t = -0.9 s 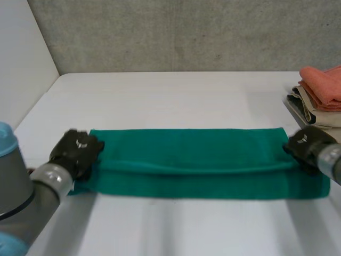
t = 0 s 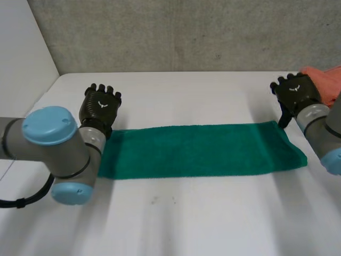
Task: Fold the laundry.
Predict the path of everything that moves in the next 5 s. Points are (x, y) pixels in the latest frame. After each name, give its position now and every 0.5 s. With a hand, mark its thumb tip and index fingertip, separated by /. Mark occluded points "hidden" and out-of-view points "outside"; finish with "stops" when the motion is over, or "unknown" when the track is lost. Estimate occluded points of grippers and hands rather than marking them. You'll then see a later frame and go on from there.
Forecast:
green towel: (197, 151) (192, 151) (189, 155) (185, 158) (185, 161) (185, 160) (191, 162) (175, 165) (177, 165) (178, 166) (181, 161)
left robot hand: (109, 136)/(119, 94) (109, 159)/(120, 111) (104, 159)/(115, 110) (99, 158)/(110, 108) (131, 147)/(147, 93) (148, 156)/(158, 113) (131, 159)/(143, 110) (120, 155)/(131, 104) (164, 153)/(175, 100) (156, 179)/(171, 130) (165, 148)/(203, 89)
right robot hand: (281, 126)/(272, 85) (288, 163)/(279, 140) (214, 159)/(206, 142) (140, 155)/(134, 145) (206, 156)/(188, 109) (236, 190)/(219, 150) (242, 165)/(234, 150) (138, 178)/(130, 171) (200, 155)/(186, 111) (204, 178)/(191, 137) (204, 180)/(184, 134)

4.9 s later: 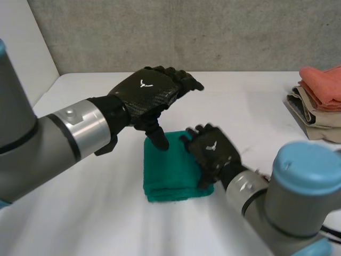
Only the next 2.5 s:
green towel: (177, 166) (197, 142) (217, 118) (268, 72) (327, 48) (327, 84)
left robot hand: (165, 148)/(202, 89) (164, 150)/(203, 90) (164, 151)/(203, 92) (163, 153)/(203, 94) (165, 156)/(205, 97) (167, 159)/(207, 102)
right robot hand: (201, 187)/(181, 138) (215, 153)/(199, 116) (230, 120)/(217, 94) (239, 100)/(228, 81) outside outside

